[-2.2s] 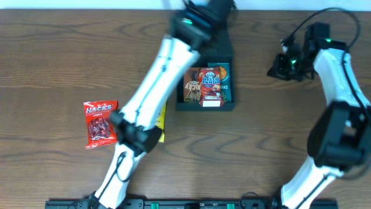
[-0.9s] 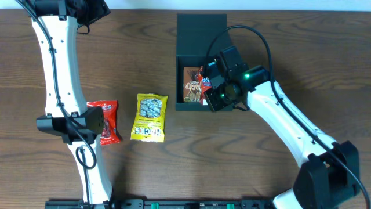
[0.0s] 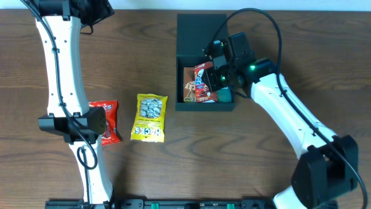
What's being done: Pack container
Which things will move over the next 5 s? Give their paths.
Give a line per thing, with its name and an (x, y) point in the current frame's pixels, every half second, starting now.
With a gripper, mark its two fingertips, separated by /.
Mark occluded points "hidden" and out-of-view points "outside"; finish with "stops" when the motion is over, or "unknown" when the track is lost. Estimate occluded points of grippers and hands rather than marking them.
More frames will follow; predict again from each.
red Hello Panda box: (206, 82) (206, 83) (208, 82) (215, 82) (218, 82) stops
robot's left gripper: (80, 24)/(104, 11) (80, 23)/(104, 10) (87, 23)/(112, 11) (112, 23)/(138, 14) (113, 24)/(139, 16) (100, 23)/(126, 13) (88, 23)/(114, 12) (88, 23)/(114, 12) (88, 23)/(114, 12) (94, 36)/(118, 27) (94, 35)/(119, 26)
robot's right gripper: (202, 78)/(205, 77) (199, 85)/(199, 85) (210, 84)/(210, 84) (220, 83)/(220, 83) (222, 81)/(222, 81) (197, 64)/(197, 64) (202, 66)/(202, 66) (209, 68)/(209, 68) (206, 55)/(206, 55) (250, 61)/(250, 61) (235, 79)/(235, 79)

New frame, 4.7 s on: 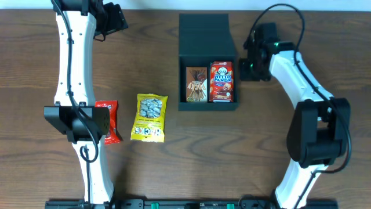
robot's left gripper: (94, 35)/(119, 26) (94, 35)/(119, 26) (94, 35)/(119, 26) (94, 35)/(119, 26) (94, 35)/(119, 26) (88, 50)/(110, 42) (75, 49)/(104, 40) (94, 91)/(121, 86) (130, 108)/(154, 110) (140, 116)/(154, 117) (146, 116)/(148, 116)
robot's right gripper: (242, 76)/(242, 76) (231, 78)/(231, 78) (232, 71)/(232, 71) (230, 70)/(230, 70) (229, 70)/(229, 70) (252, 76)/(252, 76) (285, 52)/(285, 52) (289, 54)/(289, 54) stops

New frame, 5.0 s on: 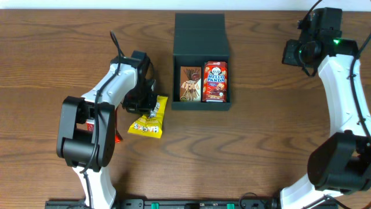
yellow Hacks candy bag: (149, 115) (169, 93) (189, 72) (190, 78) (190, 83) stops
robot's left gripper: (146, 115)/(148, 116) (156, 68)/(157, 68) (189, 67)/(189, 67) (187, 79)/(187, 79) (179, 78)/(196, 79) (185, 80)/(186, 80) (186, 83)/(187, 83) (185, 90)/(185, 90) (134, 50)/(135, 50) (99, 113)/(99, 113) (86, 129)/(112, 120)

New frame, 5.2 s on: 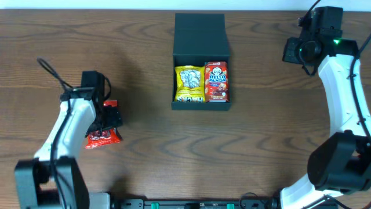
red Hacks candy bag: (101, 124) (105, 121) (116, 95) (153, 58) (189, 65) (192, 76) stops
robot's left gripper: (89, 133)/(114, 125) (97, 139)/(112, 135) (106, 114)/(117, 111) (155, 62)/(165, 61) (185, 81)/(196, 81) (184, 84)/(202, 82) (190, 71)/(191, 71) (190, 79)/(190, 79) (196, 66)/(197, 66) (197, 72)/(197, 72) (197, 69)/(198, 69)

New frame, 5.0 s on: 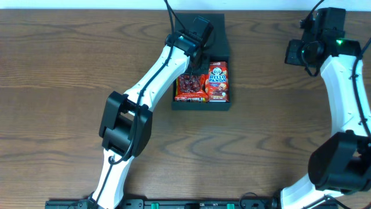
robot's left gripper: (197, 69)/(198, 69) (198, 72)/(198, 72) (194, 58)/(194, 58) (165, 23)/(166, 23) (164, 26)/(165, 26) (152, 14)/(152, 14) (167, 26)/(167, 26) (166, 27)/(166, 27) (168, 35)/(168, 34) (171, 43)/(171, 43) (173, 40)/(173, 39)
robot's right gripper: (292, 54)/(292, 54) (292, 54)/(292, 54) (291, 45)/(291, 45) (259, 37)/(259, 37) (237, 48)/(237, 48) (233, 42)/(233, 42) (237, 49)/(237, 49) (239, 51)/(239, 51) (238, 48)/(238, 48) (229, 49)/(229, 49) (225, 48)/(225, 48)

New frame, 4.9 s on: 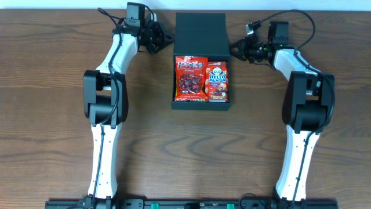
red Hello Panda box: (217, 82) (216, 79) (214, 78) (214, 78) (214, 79) (214, 79) (213, 86) (211, 92) (211, 92) (211, 92) hidden
yellow Hacks candy bag: (190, 84) (190, 83) (188, 83) (188, 83) (188, 83) (188, 83) (186, 87) (184, 90) (184, 90) (184, 90) hidden
red Hacks candy bag: (191, 78) (190, 77) (188, 78) (188, 78) (188, 78) (188, 77) (187, 81) (185, 85) (185, 85) (185, 85) hidden
dark box with hinged lid: (201, 62) (200, 59) (197, 60) (197, 60) (197, 57) (198, 55) (200, 55) (201, 56) (201, 57) (198, 70) (194, 88)
robot's left gripper: (173, 40)/(173, 39) (171, 39)/(172, 38) (164, 31)/(164, 31) (161, 44)/(162, 44) (166, 45)/(166, 44) (172, 38)/(172, 38) (180, 32)/(180, 32) (184, 23)/(185, 23) (186, 18)/(186, 18) (186, 15)/(186, 15) (186, 15)/(186, 15)
robot's right gripper: (226, 49)/(226, 49) (224, 43)/(224, 43) (223, 44)/(223, 44) (223, 45)/(223, 45) (224, 49)/(224, 49) (218, 45)/(218, 45) (218, 43)/(218, 43) (222, 38)/(222, 38) (222, 34)/(222, 34) (206, 39)/(206, 39) (225, 33)/(225, 33)

